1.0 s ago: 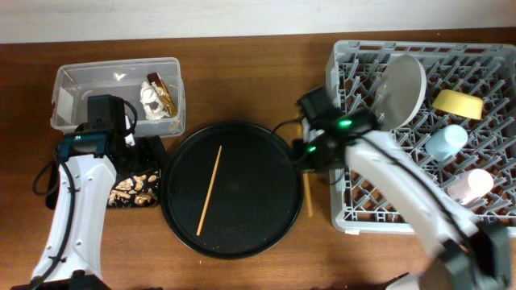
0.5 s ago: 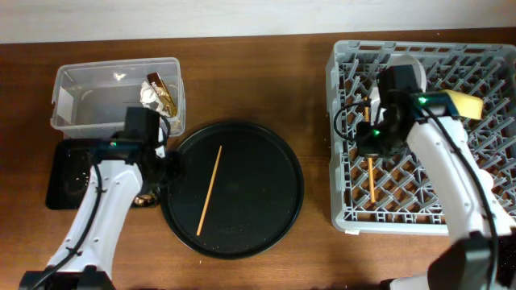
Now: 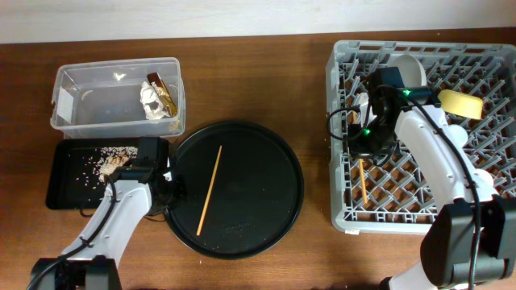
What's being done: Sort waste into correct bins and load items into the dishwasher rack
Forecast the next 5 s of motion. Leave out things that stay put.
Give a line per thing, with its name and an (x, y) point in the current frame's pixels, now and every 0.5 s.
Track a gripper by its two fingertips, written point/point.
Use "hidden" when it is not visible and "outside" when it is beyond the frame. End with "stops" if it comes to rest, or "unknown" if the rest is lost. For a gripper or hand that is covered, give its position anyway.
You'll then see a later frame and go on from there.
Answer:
wooden chopstick: (360, 157) hidden (346, 172) stops
wooden chopstick: (210, 190) (210, 190) (210, 190) (238, 190) (265, 189) (282, 188) (280, 186) (294, 174) (353, 139) (350, 160) (350, 160)
round black tray: (232, 189) (232, 189) (232, 189) (237, 188) (243, 186) stops
robot's left gripper: (176, 201)/(176, 201) (177, 199)/(177, 199) (194, 197)/(194, 197) (243, 194)/(243, 194) (221, 190)/(227, 188) (158, 188)/(195, 179) (156, 188)/(193, 179) (156, 188)/(193, 179) (156, 188)/(193, 179) (156, 189)/(193, 180) (144, 196)/(184, 189)
robot's right gripper: (356, 155)/(359, 155) (352, 153)/(368, 154) (358, 154)/(376, 154) (358, 154)/(376, 155) (338, 154)/(358, 154) (275, 187)/(294, 183) (279, 200)/(285, 199) (281, 179)/(281, 179) (353, 157)/(354, 157) (349, 156)/(365, 156) (370, 156)/(394, 160)

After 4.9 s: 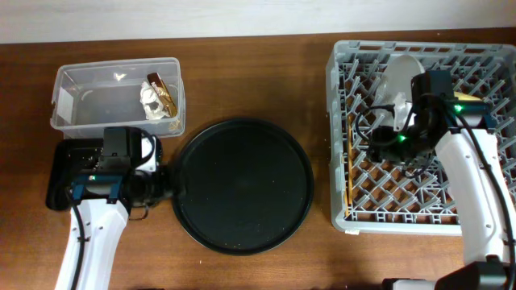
robot's left gripper: (145, 188)/(185, 180) (131, 191)/(176, 188) (129, 190)/(175, 188) (129, 190)/(175, 188) (129, 191)/(175, 188) (129, 191)/(175, 188) (129, 191)/(175, 188) (126, 195)/(172, 193) (138, 183)/(181, 184) stops
robot's right gripper: (368, 155)/(392, 158) (368, 180)/(411, 182) (364, 184)/(405, 187) (366, 189)/(408, 191) (367, 172)/(410, 167) (371, 175)/(413, 176) stops

